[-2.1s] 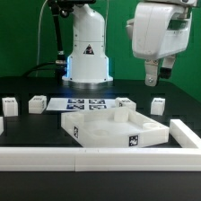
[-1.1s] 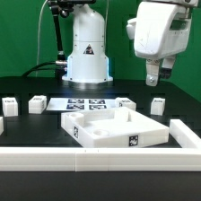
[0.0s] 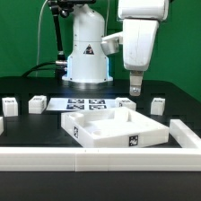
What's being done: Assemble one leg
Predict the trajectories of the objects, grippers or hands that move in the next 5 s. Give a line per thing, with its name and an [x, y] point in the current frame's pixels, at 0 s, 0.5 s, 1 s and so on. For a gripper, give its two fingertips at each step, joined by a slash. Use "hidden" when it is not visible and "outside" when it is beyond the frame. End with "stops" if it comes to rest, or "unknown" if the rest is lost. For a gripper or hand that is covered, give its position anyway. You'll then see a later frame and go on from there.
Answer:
white square tabletop: [113, 127] [113, 127] [113, 127] [113, 127] [113, 127] [112, 128] [110, 131] [115, 131] [131, 134] [139, 137] [139, 137]
gripper: [135, 94]/[136, 89] [131, 102]/[121, 96] [130, 104]/[119, 98] [110, 109]/[100, 102] [97, 125]/[90, 115] [95, 125]/[90, 117] [93, 121]/[92, 120] [93, 121]/[92, 120] [116, 124]/[115, 123] [128, 127]/[127, 126] [128, 130]/[127, 123]

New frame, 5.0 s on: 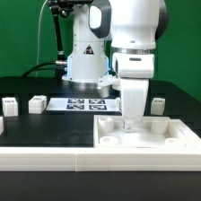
gripper: [128, 130]/[127, 123] [128, 132]/[126, 121] [129, 121]/[129, 111] [134, 101]/[135, 94] [127, 97]/[142, 93] [131, 100]/[155, 97] [128, 100]/[156, 99] [139, 99]/[166, 100] [143, 98]/[169, 99] [139, 100]/[165, 102] [141, 97]/[168, 99]

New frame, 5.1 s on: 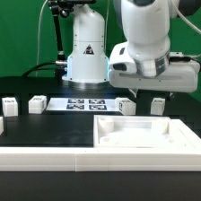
white table leg with tags: [158, 106] [158, 106] [158, 106] [158, 104] [156, 101] [155, 98] [151, 93] [145, 89] [152, 89] [158, 88] [164, 88]
gripper: [142, 98]/[168, 100] [146, 104]/[171, 106] [149, 105]/[171, 107] [154, 105]/[166, 106] [152, 100]/[164, 101] [152, 90]/[164, 90] [143, 92]/[156, 92] [137, 82]/[150, 81] [141, 83]/[155, 82] [152, 76]/[166, 74] [162, 72]/[176, 70]

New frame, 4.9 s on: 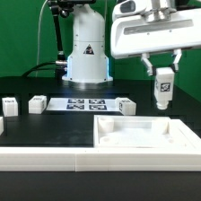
white table leg with tags: [164, 87] [165, 89] [167, 94] [172, 104] [176, 113] [178, 119] [179, 119] [181, 119] stops
gripper: [158, 74]/[172, 72] [158, 76]/[173, 74] [158, 78]/[173, 76] [166, 89]/[182, 87] [171, 97]/[188, 95] [169, 106]/[185, 104] [167, 105]/[182, 104] [158, 107]/[189, 104] [156, 107]/[191, 105] [159, 97]/[194, 94] [159, 102]/[194, 96]

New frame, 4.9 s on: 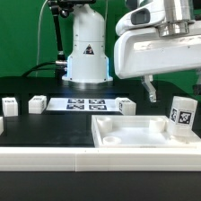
gripper: [160, 101]/[195, 96] [158, 103]/[194, 96] [160, 105]/[198, 101] [167, 107]/[199, 104] [173, 106]/[190, 105] [173, 106]/[191, 105] [173, 106]/[190, 107] [175, 107]/[189, 108] [169, 107]/[198, 109] [166, 109]/outside [162, 110]/[199, 108]

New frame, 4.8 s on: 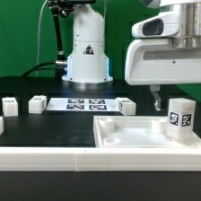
gripper: [165, 110]/outside [159, 111]/[195, 107] [166, 110]/[188, 108] [169, 110]/[185, 108] [171, 109]/[189, 110] [179, 110]/[193, 112] [172, 109]/[198, 113] [166, 111]/outside [164, 113]/[199, 111] [169, 113]/[195, 111] [173, 113]/[188, 112]

